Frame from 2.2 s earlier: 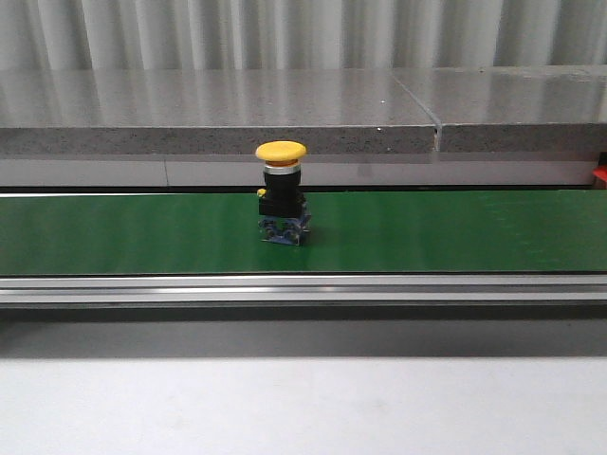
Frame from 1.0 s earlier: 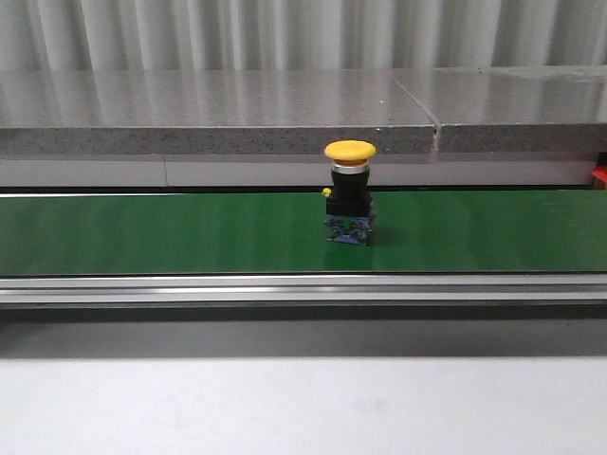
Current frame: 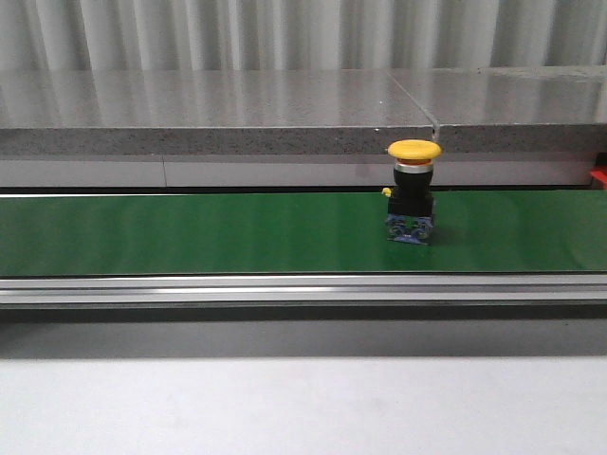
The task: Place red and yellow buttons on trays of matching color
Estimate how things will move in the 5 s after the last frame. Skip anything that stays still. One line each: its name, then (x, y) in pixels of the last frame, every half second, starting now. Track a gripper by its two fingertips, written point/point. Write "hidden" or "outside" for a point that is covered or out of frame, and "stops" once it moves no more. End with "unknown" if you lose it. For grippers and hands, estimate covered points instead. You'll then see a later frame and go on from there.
yellow push button: (412, 191) (447, 191) (469, 191) (492, 191) (553, 153) hidden hidden hidden hidden hidden hidden
robot's right gripper: outside (592, 108)/outside (495, 186)/(541, 183) (479, 182)/(508, 179) (508, 156)/(539, 155) outside stops

